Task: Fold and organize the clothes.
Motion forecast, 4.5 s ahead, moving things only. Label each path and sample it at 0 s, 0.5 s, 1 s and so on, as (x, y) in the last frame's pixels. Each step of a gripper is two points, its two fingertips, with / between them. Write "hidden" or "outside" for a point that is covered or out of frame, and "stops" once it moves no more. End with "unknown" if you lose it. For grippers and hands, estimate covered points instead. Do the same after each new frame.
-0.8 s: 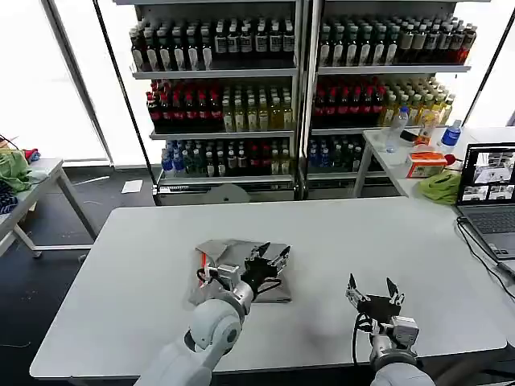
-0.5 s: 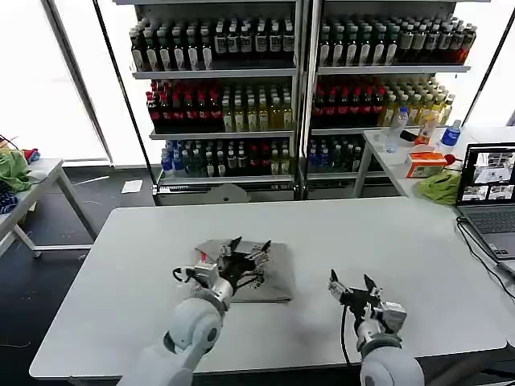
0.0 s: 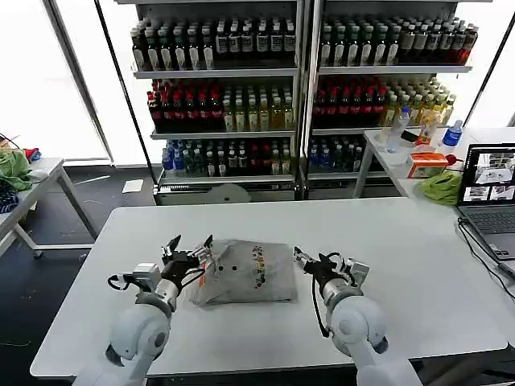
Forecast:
folded gray polo shirt: (242, 272) (242, 272) (243, 272) (253, 271) (269, 270) (275, 269) (282, 269) stops
robot's left gripper: (190, 234)/(217, 234) (164, 240)/(192, 239) (159, 244)/(186, 242) (154, 246)/(182, 244) (159, 248)/(187, 245) (162, 253)/(189, 250) (162, 256)/(190, 253) (163, 261)/(191, 257) (162, 259)/(191, 254) (157, 251)/(188, 248)
robot's right gripper: (300, 248)/(325, 253) (282, 255)/(305, 260) (286, 267)/(286, 267) (287, 269)/(287, 269) (306, 264)/(322, 266) (319, 256)/(343, 259) (303, 267)/(328, 267) (303, 273)/(327, 275) (334, 248)/(359, 251) (391, 225)/(423, 227)

